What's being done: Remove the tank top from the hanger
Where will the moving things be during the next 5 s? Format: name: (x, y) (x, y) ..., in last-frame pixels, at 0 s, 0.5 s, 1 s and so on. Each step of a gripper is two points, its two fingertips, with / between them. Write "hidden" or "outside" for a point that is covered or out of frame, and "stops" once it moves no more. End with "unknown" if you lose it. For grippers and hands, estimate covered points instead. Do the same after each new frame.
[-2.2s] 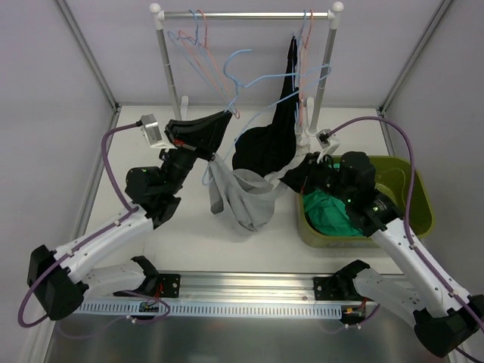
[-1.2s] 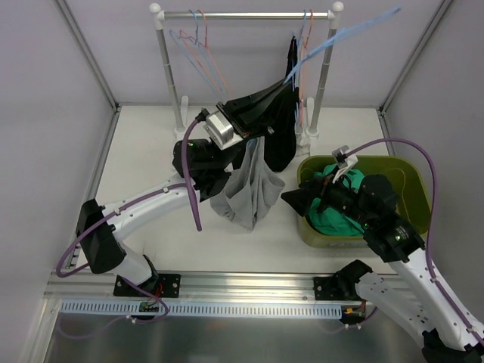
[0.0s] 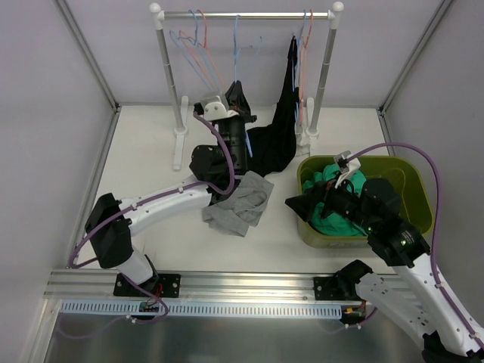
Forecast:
grey tank top: (237, 202) (237, 202) (237, 202) (237, 202) (237, 202) (237, 202) (234, 201) (242, 168) (315, 136) (354, 183) (358, 197)
blue wire hanger: (245, 79) (243, 64) (242, 56) (241, 64) (237, 66) (243, 68) stops
robot's left gripper: (235, 80)/(236, 80) (222, 40)/(223, 40) (237, 51)/(237, 50) (237, 69)/(239, 68) (204, 83)/(230, 72) (165, 141)/(188, 143) (148, 183)/(173, 193) (152, 197)/(178, 206) (142, 197)/(168, 203) (123, 197)/(148, 197) (167, 142)/(196, 142)
robot's right gripper: (286, 200)/(305, 190) (288, 201)/(307, 191) (288, 202)/(308, 191) (288, 202)/(308, 190) (271, 203)/(290, 193) (231, 212)/(250, 199) (233, 202)/(234, 202) (237, 169)/(239, 168) (339, 127)/(343, 126) (358, 193)/(360, 194) (365, 173)/(391, 189)

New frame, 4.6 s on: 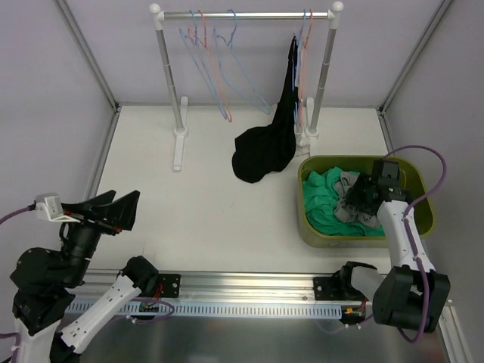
black tank top: (268, 138) (268, 138) (268, 138) (268, 138) (268, 138) (268, 137) (265, 134) (262, 139) (245, 155) (228, 195) (231, 204)
blue wire hanger: (298, 70) (298, 70) (298, 70) (298, 70) (296, 70) (289, 67) (286, 62) (270, 87) (225, 127) (212, 174) (222, 180)
robot's left gripper: (113, 190)/(137, 190) (192, 125)/(220, 126) (262, 63)/(293, 67) (281, 69)/(298, 70) (287, 68)/(301, 70) (292, 75)/(292, 75) (291, 65)/(292, 65) (274, 90)/(275, 90) (217, 142)/(218, 143) (201, 191)/(201, 192) (216, 197)/(216, 198)
robot's right gripper: (348, 200)/(358, 206) (371, 173)/(399, 190) (341, 182)/(365, 191) (332, 193)/(358, 195) (331, 196)/(356, 197) (331, 197)/(356, 197) (331, 197)/(356, 197) (331, 198)/(357, 196) (319, 195)/(340, 187) (276, 182)/(288, 168) (270, 159)/(271, 159)

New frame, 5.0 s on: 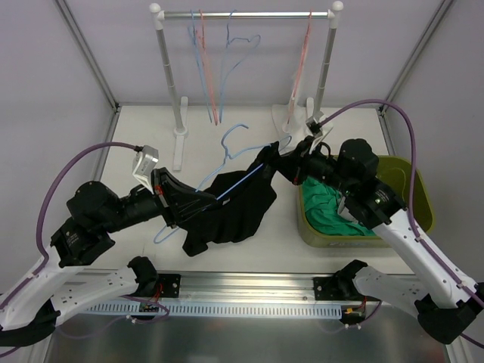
blue wire hanger: (222, 180) (221, 182) (229, 179) (283, 129) (311, 87) (277, 71) (203, 74) (254, 89) (255, 58) (253, 66) (249, 68)
robot's left gripper: (217, 197)/(217, 198) (212, 196)/(213, 197) (218, 200)/(218, 200) (249, 162)/(250, 163) (287, 119)/(287, 120) (264, 102)/(265, 103) (204, 107)/(205, 107) (253, 100)/(254, 100) (256, 59)/(257, 59) (253, 73)/(255, 73) (227, 67)/(257, 65)
robot's right gripper: (270, 160)/(270, 160) (295, 150)/(295, 150) (295, 147)/(295, 147) (262, 189)/(262, 189) (246, 228)/(246, 228) (249, 229)/(250, 228) (247, 222)/(266, 210) (262, 219)/(284, 207) (272, 218)/(295, 206) (274, 216)/(297, 204) (264, 211)/(288, 201)

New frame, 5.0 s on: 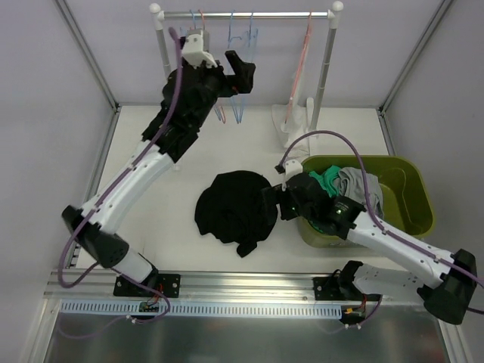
black tank top: (236, 209) (236, 209) (237, 212) (294, 159) (358, 162) (366, 197) stops
robot's left gripper: (223, 67)/(253, 65) (176, 130)/(204, 133) (162, 188)/(189, 193) (164, 197)/(191, 204) (164, 197)/(191, 204) (163, 198)/(190, 204) (156, 183)/(180, 185) (244, 102)/(274, 112) (282, 84)/(304, 95) (294, 79)/(306, 85) (298, 81)/(299, 81)
robot's right gripper: (262, 211)/(286, 201) (233, 215)/(255, 206) (243, 213)/(244, 213) (289, 146)/(291, 146) (385, 156)/(387, 156) (362, 199)/(363, 201) (379, 174)/(404, 194) (353, 173)/(377, 184) (336, 184)/(359, 190) (333, 186)/(356, 191) (333, 187)/(356, 191)

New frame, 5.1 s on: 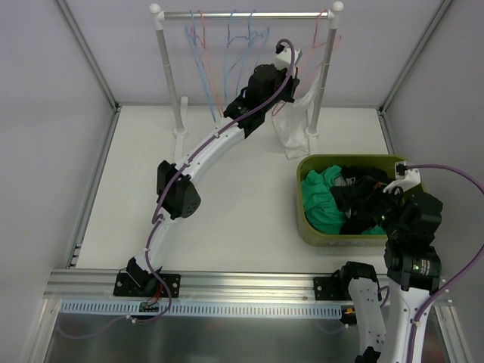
white tank top: (295, 123) (290, 115) (271, 121) (246, 163) (233, 204) (233, 207) (241, 209) (228, 217) (240, 202) (245, 202) (239, 224)
pink wire hanger: (308, 66) (296, 56) (273, 66) (241, 122) (222, 176) (219, 185) (223, 187) (265, 137) (308, 79) (245, 55) (159, 42)
robot's left gripper: (298, 80)/(299, 80) (291, 66)/(292, 67) (268, 82)/(269, 82) (208, 142)/(209, 142) (207, 198)/(207, 199) (206, 201)/(207, 201) (211, 205)/(212, 205) (239, 165)/(240, 166) (284, 111)/(286, 112) (252, 89)/(254, 90) (182, 78)/(183, 79)
robot's right gripper: (333, 187)/(356, 191) (332, 187)/(356, 191) (331, 189)/(355, 191) (314, 178)/(329, 174) (264, 167)/(269, 164) (275, 157)/(275, 157) (294, 153)/(294, 153) (263, 187)/(263, 187) (260, 228)/(260, 228) (258, 218)/(258, 218) (256, 237)/(256, 237)

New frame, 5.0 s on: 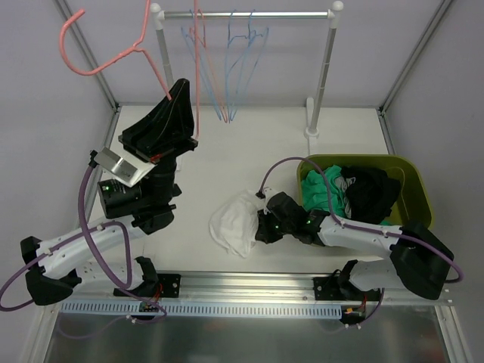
white tank top: (239, 224) (239, 224) (239, 224) (239, 224) (239, 224) (239, 224) (239, 224) (239, 225) (298, 185) (324, 187) (320, 207)
pink wire hanger: (155, 38) (209, 90) (260, 98) (273, 57) (272, 66) stops
robot's left gripper: (182, 78)/(183, 79) (199, 136)/(200, 137) (254, 116)/(255, 116) (271, 66)/(272, 66) (269, 79)/(272, 79) (245, 73)/(279, 79) (167, 134)/(200, 138) (162, 177)/(192, 184) (168, 191)/(197, 201) (156, 193)/(186, 194) (145, 188)/(174, 180)
robot's right gripper: (256, 237)/(256, 237) (256, 213)/(278, 202) (292, 211)/(317, 201) (305, 216)/(328, 205) (299, 220)/(322, 209) (270, 220)/(292, 206) (233, 230)/(253, 214) (239, 223)/(239, 223) (286, 156)/(287, 156) (327, 188)/(327, 187) (320, 189)/(344, 193)

